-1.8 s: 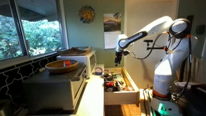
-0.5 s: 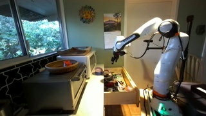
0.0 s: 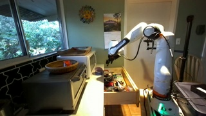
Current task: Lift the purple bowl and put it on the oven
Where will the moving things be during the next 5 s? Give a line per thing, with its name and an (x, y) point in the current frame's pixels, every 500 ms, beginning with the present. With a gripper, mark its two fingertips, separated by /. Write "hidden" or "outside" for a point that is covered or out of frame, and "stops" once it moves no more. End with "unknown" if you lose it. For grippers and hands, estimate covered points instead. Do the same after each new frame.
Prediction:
purple bowl: (98, 70) (98, 70) (98, 70) (98, 70) (98, 70) (98, 70) (98, 69) (98, 68) (100, 67) (101, 65) (103, 63)
gripper: (111, 63)/(108, 66) (108, 64)/(104, 66) (105, 66)/(102, 67) (104, 67)/(102, 68) (103, 68)/(101, 69) (102, 68)/(102, 68) (101, 67)/(101, 67) (101, 66)/(101, 66) (103, 64)/(102, 64) (104, 63)/(104, 63) (105, 61)/(105, 61)

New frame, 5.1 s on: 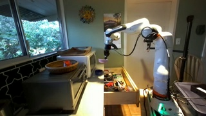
purple bowl: (103, 61) (102, 55) (102, 55) (95, 52) (89, 50) (88, 51) (84, 54) (81, 58) (81, 63) (78, 67) (72, 73)
gripper: (106, 59)/(106, 59) (105, 54)/(105, 54) (105, 54)/(105, 54) (98, 52)/(98, 52) (90, 50)/(90, 49) (91, 50)/(91, 49) (86, 51)/(86, 51) (85, 58)/(85, 58) (85, 59)/(85, 59) (83, 63)/(83, 63) (79, 67)/(79, 67)

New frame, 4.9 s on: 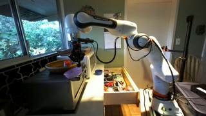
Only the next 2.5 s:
purple bowl: (73, 73) (66, 74) (60, 74) (60, 74) (61, 73) (62, 73)
gripper: (80, 67)/(79, 67) (75, 67)/(75, 67) (70, 69)/(69, 69) (69, 69)/(69, 69) (70, 68)/(70, 68) (73, 65)/(68, 66)

